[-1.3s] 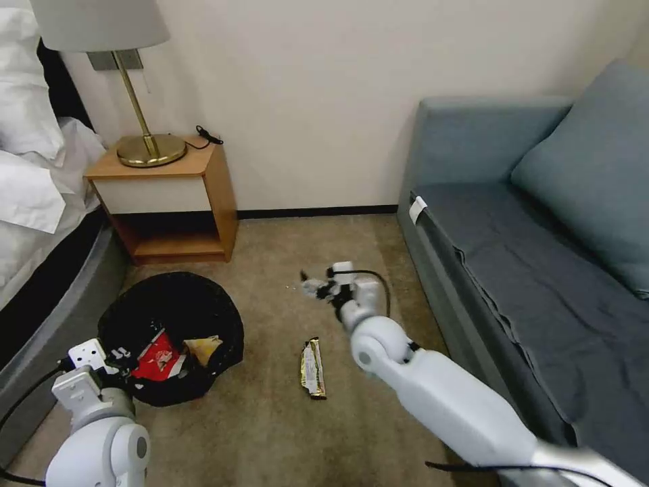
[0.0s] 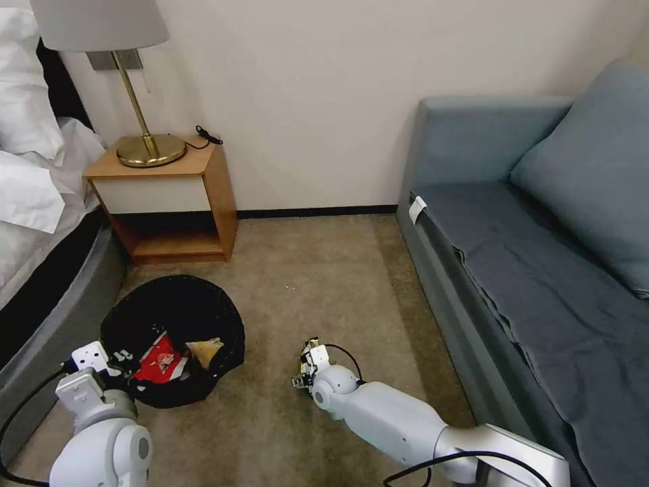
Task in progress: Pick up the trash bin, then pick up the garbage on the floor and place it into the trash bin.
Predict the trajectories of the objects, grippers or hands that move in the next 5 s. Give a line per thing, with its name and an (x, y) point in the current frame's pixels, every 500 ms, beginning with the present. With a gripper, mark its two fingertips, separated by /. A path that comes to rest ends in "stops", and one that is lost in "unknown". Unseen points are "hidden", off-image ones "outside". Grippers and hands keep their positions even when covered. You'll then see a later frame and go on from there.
trash bin with black liner: (172, 341) (171, 341) (171, 342) (172, 344) (173, 344) (176, 347) (179, 350) (180, 351) (182, 352) (187, 358) (197, 370)
gold and white snack wrapper: (313, 368) (314, 367) (315, 365) (313, 361) (310, 342) (275, 283) (193, 299) (195, 323) (196, 347) (202, 361) (211, 368)
robot's left gripper: (113, 348)/(115, 347) (110, 349)/(112, 348) (111, 349)/(113, 348) (112, 349)/(113, 348) (113, 349)/(115, 349) (120, 353)/(121, 353) (124, 353)/(125, 352) (126, 352)/(127, 352) (129, 353)/(131, 353) (130, 366)/(131, 365) (150, 389)/(151, 388)
robot's right gripper: (328, 365)/(298, 377) (331, 369)/(301, 379) (329, 373)/(310, 379) (321, 376)/(318, 377) (321, 364)/(321, 364) (286, 279)/(286, 279) (201, 334)/(201, 335) (203, 340)/(191, 345) (214, 332)/(177, 348) (219, 291)/(178, 310) (244, 279)/(204, 297)

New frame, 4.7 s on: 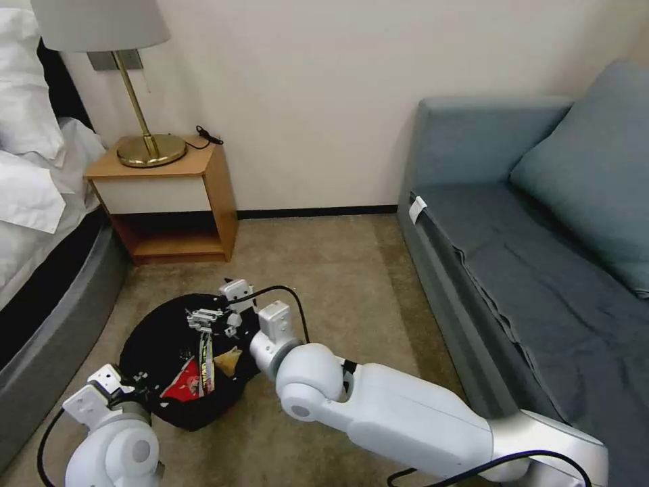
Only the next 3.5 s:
trash bin with black liner: (190, 362) (202, 374) (197, 381) stops
gold and white snack wrapper: (206, 363) (215, 371) (210, 377) stops
robot's left gripper: (137, 377)/(139, 375) (152, 394)/(153, 393) (147, 403)/(150, 400) (128, 390)/(154, 369) (107, 349)/(162, 330) (126, 324)/(184, 320) (133, 326)/(192, 324) (137, 321)/(195, 318)
robot's right gripper: (228, 283)/(186, 302) (254, 279)/(215, 297) (271, 277)/(234, 294) (284, 274)/(246, 290) (310, 260)/(268, 274) (408, 223)/(357, 229) (457, 257)/(400, 256) (481, 262)/(421, 259)

